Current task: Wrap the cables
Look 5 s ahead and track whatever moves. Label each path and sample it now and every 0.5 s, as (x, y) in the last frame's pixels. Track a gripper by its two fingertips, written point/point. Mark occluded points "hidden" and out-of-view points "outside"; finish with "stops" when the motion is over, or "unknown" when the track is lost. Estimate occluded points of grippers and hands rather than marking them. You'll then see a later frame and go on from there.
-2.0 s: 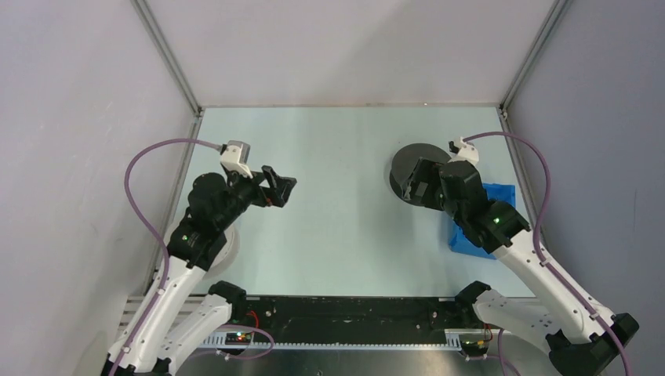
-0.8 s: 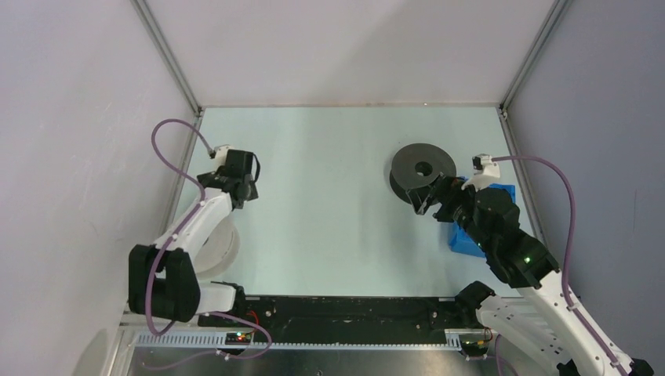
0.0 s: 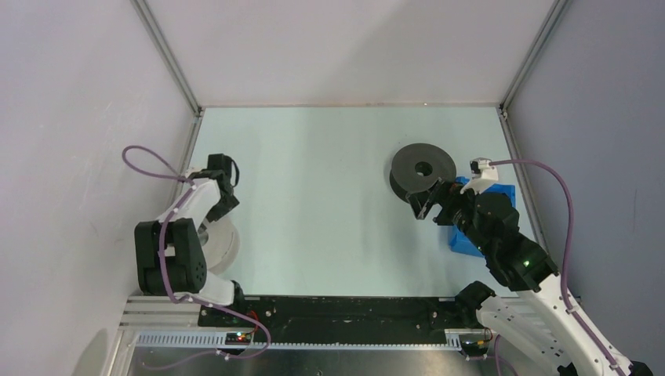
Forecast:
white spool: (205, 244) (213, 242) (270, 222) (316, 209) (320, 209) (311, 204) (310, 203) (314, 204) (320, 202) (326, 201) (331, 203)
robot's left gripper: (200, 230)/(222, 213) (214, 233)/(234, 218) (287, 214)/(309, 213) (324, 204)/(344, 204) (321, 202)/(337, 199) (310, 193)/(325, 187) (312, 193)/(324, 189) (315, 194)/(326, 191) (316, 193)/(330, 193) (309, 184)/(324, 200) (309, 182)/(319, 199)
robot's right gripper: (408, 194)/(435, 196) (405, 194)/(431, 195) (402, 196)/(428, 197) (391, 199)/(412, 197) (387, 199)/(408, 195) (386, 199)/(407, 193) (351, 211)/(356, 192) (333, 204)/(332, 189) (329, 208)/(329, 208) (349, 206)/(349, 206) (352, 210)/(352, 210)

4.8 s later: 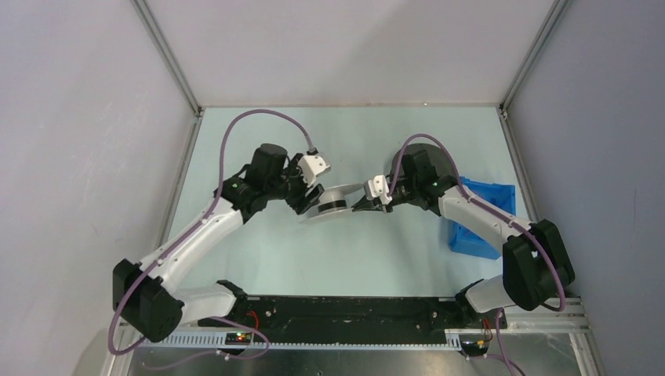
white spool: (331, 204) (330, 201) (326, 202) (321, 208) (319, 213) stops
thin red cable: (480, 219) (480, 219) (480, 219) (480, 219) (480, 219) (480, 219) (480, 219) (480, 219) (480, 219) (474, 219) (466, 219)
robot's left gripper: (309, 183)/(319, 201) (313, 194)/(313, 194) (305, 194)/(305, 194) (298, 199)/(308, 203) stops
robot's right gripper: (352, 209)/(352, 209) (352, 204)/(351, 197) (353, 185)/(362, 168) (450, 158)/(469, 170) (478, 179)/(486, 194) (470, 190)/(474, 200) (468, 187)/(470, 196) (469, 187)/(471, 195) (471, 189)/(471, 189) (495, 162)/(495, 162) (535, 81)/(535, 81)

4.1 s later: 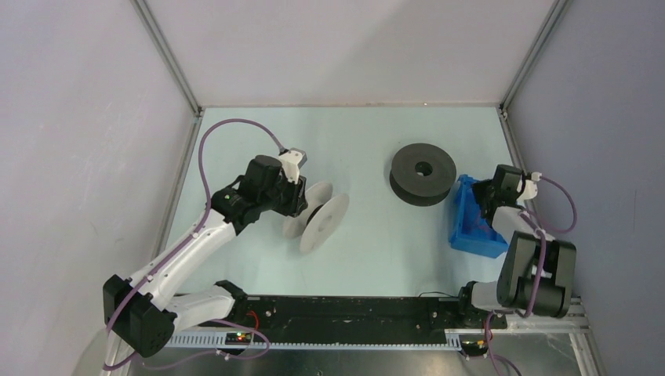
thin red cable: (480, 219) (472, 219) (463, 219) (455, 219) (447, 218) (438, 218) (430, 218) (421, 218) (413, 218) (405, 217) (396, 217)
robot's left gripper: (298, 201)/(307, 205) (299, 202)/(307, 205) (299, 201)/(308, 205) (296, 198)/(306, 203) (296, 186)/(307, 191) (293, 185)/(305, 191) (288, 184)/(300, 190) (281, 184)/(294, 189) (275, 182)/(288, 187) (279, 183)/(291, 187) (297, 156)/(310, 162)
robot's right gripper: (475, 185)/(475, 185) (507, 143)/(507, 143) (527, 56)/(527, 56) (415, 82)/(415, 82) (376, 155)/(376, 155) (393, 197)/(393, 197) (408, 211)/(414, 212) (394, 210)/(401, 210) (384, 209)/(391, 208) (389, 202)/(389, 202) (392, 171)/(395, 170)

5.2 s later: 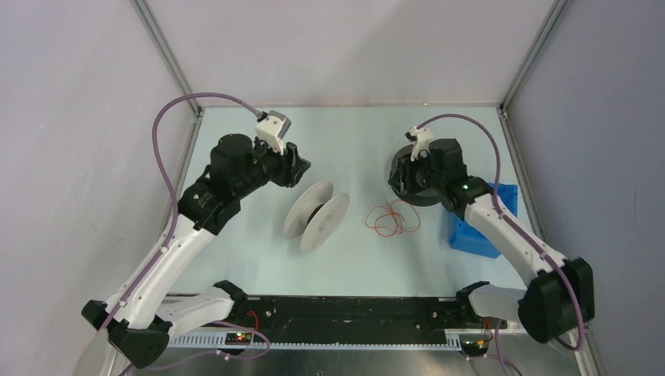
robot's left gripper: (296, 156)/(310, 162) (287, 169)/(301, 175) (292, 166)/(305, 173) (323, 151)/(332, 161) (340, 160)/(348, 173) (358, 175)/(364, 181) (364, 177)/(364, 177) (364, 169)/(370, 172) (367, 177)/(373, 180) (370, 192)/(373, 193) (367, 182)/(367, 182)
robot's right gripper: (389, 181)/(397, 178) (384, 207)/(392, 205) (389, 193)/(389, 193) (387, 174)/(387, 174) (385, 186)/(385, 186) (384, 192)/(384, 192) (388, 188)/(388, 188) (390, 194)/(390, 194) (386, 199)/(386, 199) (386, 199)/(386, 199) (401, 180)/(405, 177)

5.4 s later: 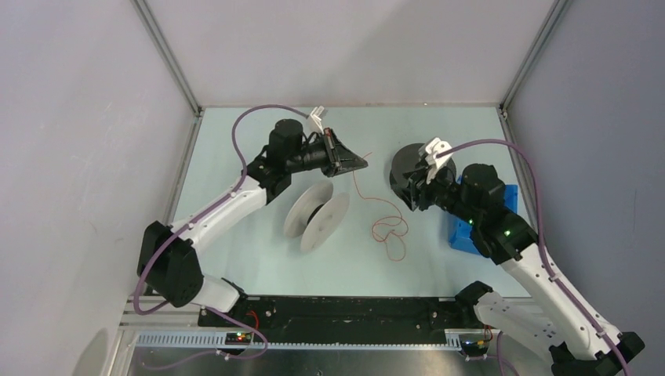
robot's left gripper: (367, 163)/(367, 163) (360, 160)/(360, 160) (354, 159)/(354, 159) (333, 160)/(342, 164) (332, 177)/(336, 202) (351, 198)/(346, 223) (356, 216)/(356, 216) (356, 205)/(356, 205) (348, 194)/(352, 199) (307, 186)/(319, 195) (297, 199)/(307, 205)
robot's right gripper: (392, 185)/(402, 175) (351, 199)/(360, 184) (350, 181)/(350, 181) (374, 178)/(374, 178) (360, 222)/(360, 222) (359, 232)/(359, 232) (361, 222)/(361, 222) (366, 202)/(366, 202) (367, 195)/(367, 195) (359, 181)/(359, 181) (363, 152)/(363, 152)

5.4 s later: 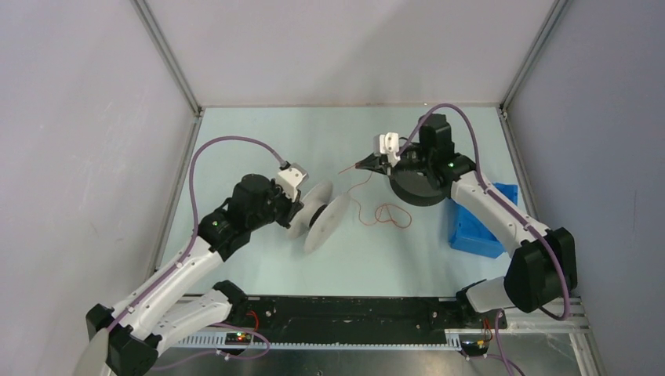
white spool: (318, 216) (320, 219) (322, 222) (324, 224) (325, 225) (325, 225) (325, 225) (324, 225) (322, 223) (309, 211) (295, 198)
thin red cable: (376, 207) (376, 211) (376, 215) (376, 219) (376, 220) (376, 220) (376, 220) (376, 220) (375, 220) (367, 218) (354, 214)
robot's left gripper: (303, 204)/(303, 204) (309, 209)/(309, 209) (309, 206)/(310, 208) (300, 198)/(307, 203) (302, 202)/(314, 212) (305, 202)/(315, 211) (305, 202)/(316, 210) (307, 205)/(314, 210) (311, 208)/(311, 208) (294, 198)/(294, 198) (274, 189)/(274, 189)
robot's right gripper: (356, 165)/(356, 165) (347, 182)/(347, 182) (333, 199)/(333, 199) (327, 200)/(327, 200) (324, 199)/(324, 199) (323, 201)/(323, 201) (322, 202)/(322, 202) (323, 203)/(323, 203) (322, 202)/(322, 197) (333, 173)/(335, 167) (344, 210)/(350, 196)

